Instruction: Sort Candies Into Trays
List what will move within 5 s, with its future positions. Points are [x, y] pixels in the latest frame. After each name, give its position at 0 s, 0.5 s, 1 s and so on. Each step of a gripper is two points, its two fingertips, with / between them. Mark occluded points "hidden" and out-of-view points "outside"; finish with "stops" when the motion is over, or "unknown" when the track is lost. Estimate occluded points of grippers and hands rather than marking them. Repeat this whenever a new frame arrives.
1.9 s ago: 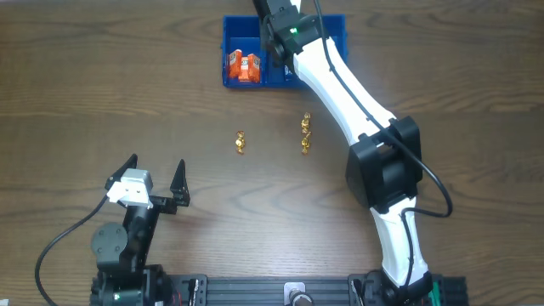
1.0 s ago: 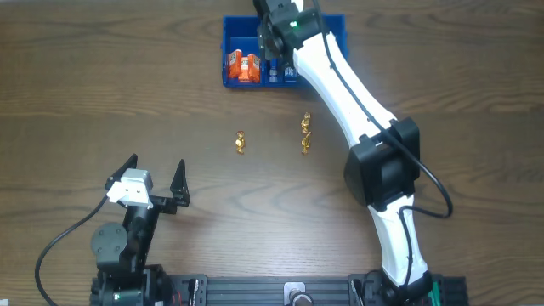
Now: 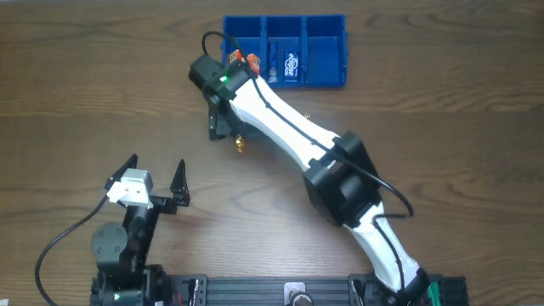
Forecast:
robot's right gripper: [227, 135]/[265, 135] [227, 144]/[262, 144] [227, 141]/[255, 142] [229, 143]/[253, 144] [232, 143]/[249, 144] [236, 144]/[245, 144] [246, 144]/[252, 144] [294, 53]/[302, 54] [324, 26]/[330, 27] [316, 27]/[335, 29] [313, 41]/[344, 43]

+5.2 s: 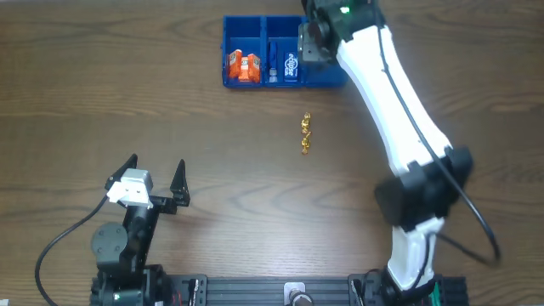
robot's right gripper: [312, 52]/[348, 54] [288, 114]/[328, 115] [292, 144]/[327, 146] [292, 146]/[324, 147] [295, 141]/[325, 144] [297, 141]/[319, 144] [300, 143]/[316, 145] [306, 144]/[311, 144] [322, 92]/[328, 93] [322, 24]/[328, 25] [327, 34]/[332, 34]

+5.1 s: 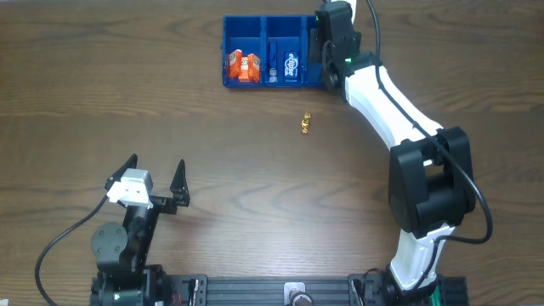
robot's right gripper: [327, 34]/[332, 34] [309, 34]/[349, 36] [316, 44]/[366, 44] [295, 114]/[336, 114] [292, 123]/[328, 125] [292, 123]/[326, 125] [301, 124]/[317, 125] [306, 124]/[311, 125] [328, 42]/[335, 43] [328, 35]/[334, 35] [318, 40]/[337, 41]

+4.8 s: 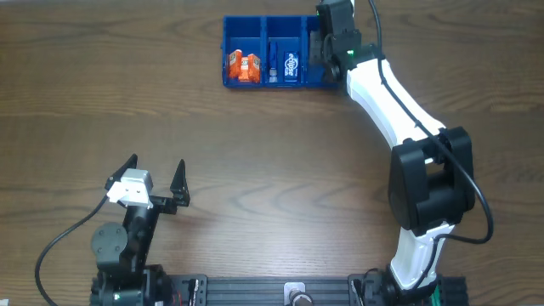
robot's right gripper: [326, 40]/[331, 40] [306, 42]/[346, 43] [383, 35]/[443, 38] [431, 147]/[489, 159] [402, 149]/[452, 155] [386, 149]/[434, 151] [379, 155]/[426, 153] stops

